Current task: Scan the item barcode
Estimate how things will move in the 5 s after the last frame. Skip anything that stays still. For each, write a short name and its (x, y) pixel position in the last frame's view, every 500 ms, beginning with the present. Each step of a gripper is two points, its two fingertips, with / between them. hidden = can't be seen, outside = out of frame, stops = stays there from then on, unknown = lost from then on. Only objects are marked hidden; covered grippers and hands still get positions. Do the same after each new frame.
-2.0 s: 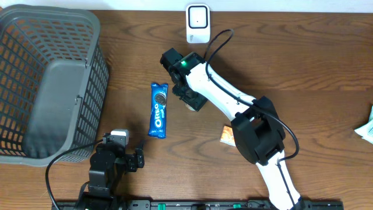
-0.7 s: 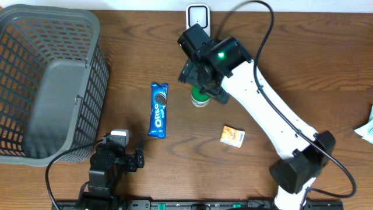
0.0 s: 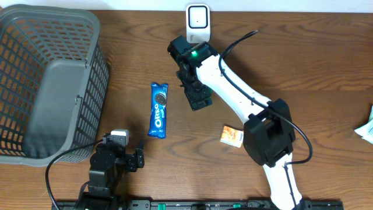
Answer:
white jar with green lid: hidden (202, 98) (205, 98) (206, 98) (206, 98) (206, 98) (206, 98) (206, 98) (206, 100) (208, 103) (212, 107)
robot's right gripper: (188, 83)/(198, 107) (195, 91)/(203, 105) (196, 101)/(216, 101) (193, 100)/(221, 97) (196, 85)/(217, 103) (198, 82)/(214, 103) (197, 91)/(211, 109) (199, 90)/(214, 109) (202, 97)/(213, 108) (201, 104)/(216, 110) (203, 110)/(221, 115)

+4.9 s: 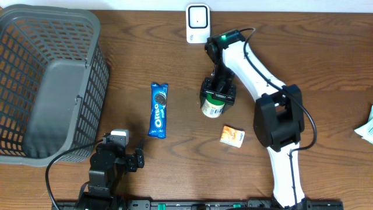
white jar with green lid: (214, 106) (203, 111) (205, 111) hidden hidden hidden (207, 7) (208, 5) (251, 33) (304, 68) (358, 102)
robot's right gripper: (203, 108)/(221, 112) (191, 113)/(208, 118) (194, 112)/(211, 115) (191, 70)/(209, 70) (193, 25)/(211, 24) (193, 7)/(211, 5) (194, 14)/(211, 12) (197, 21)/(213, 18) (286, 44)/(304, 53) (352, 86)/(361, 102) (372, 94)/outside

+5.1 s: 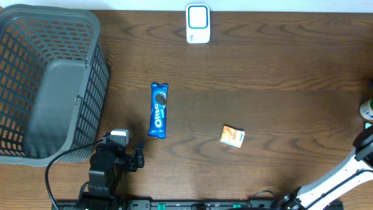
blue Oreo pack: (158, 110) (158, 110) (158, 110) (158, 110) (158, 110) (158, 110) (165, 110) (171, 111) (173, 94) (164, 84) (160, 79)
robot's right gripper: outside (352, 28)/outside (242, 39)/(272, 50) (168, 76)/(194, 74) (143, 109)/(164, 103) (151, 111)/(169, 108) (166, 110)/(166, 110) (171, 113)/(171, 113) (173, 94)/(173, 94) (163, 86)/(163, 86) (159, 81)/(159, 81)

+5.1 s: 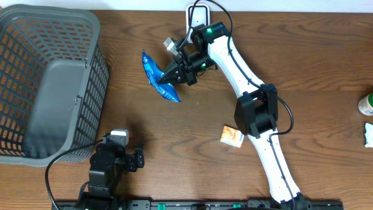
blue Oreo pack: (159, 78) (173, 89) (186, 100) (194, 103) (198, 100) (198, 100) (198, 100) hidden (198, 100) stops
robot's right gripper: (159, 81)/(159, 81) (167, 91)/(167, 91) (191, 107)/(192, 107) (190, 97)/(207, 83) (181, 102)/(199, 83) (193, 69)/(222, 45) (229, 78)/(262, 60) (203, 90)/(227, 71) (186, 109)/(200, 87) (195, 109)/(203, 93) (209, 108)/(209, 108)

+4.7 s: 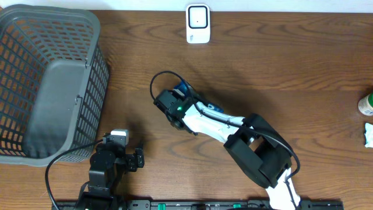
blue Oreo pack: (198, 100) (197, 103) (197, 106) (196, 113) (205, 121) (217, 115) (210, 114) (201, 114) (208, 111) (211, 90) (211, 56)
small orange and white packet: hidden hidden (232, 136) (232, 136) (233, 137) (245, 137) stops
robot's right gripper: (202, 108)/(203, 105) (202, 117)/(202, 117) (192, 108)/(192, 108) (195, 117)/(195, 117) (206, 125)/(206, 125) (222, 118)/(223, 117) (211, 112)/(216, 106) (199, 117)/(199, 117) (209, 108)/(209, 108) (211, 89)/(211, 89) (209, 56)/(209, 56)

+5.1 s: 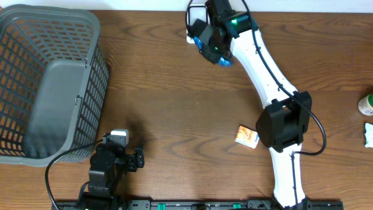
blue Oreo pack: (211, 50) hidden hidden hidden (211, 32) (255, 47) (331, 95) (347, 104) stops
robot's right gripper: (209, 49)/(209, 49) (215, 23)/(215, 23) (217, 25)/(217, 25) (211, 15)/(211, 15) (217, 29)/(217, 29) (280, 25)/(280, 25) (365, 84)/(365, 84) (332, 76)/(365, 83) (261, 84)/(292, 90) (231, 123)/(245, 124) (255, 121)/(255, 121)

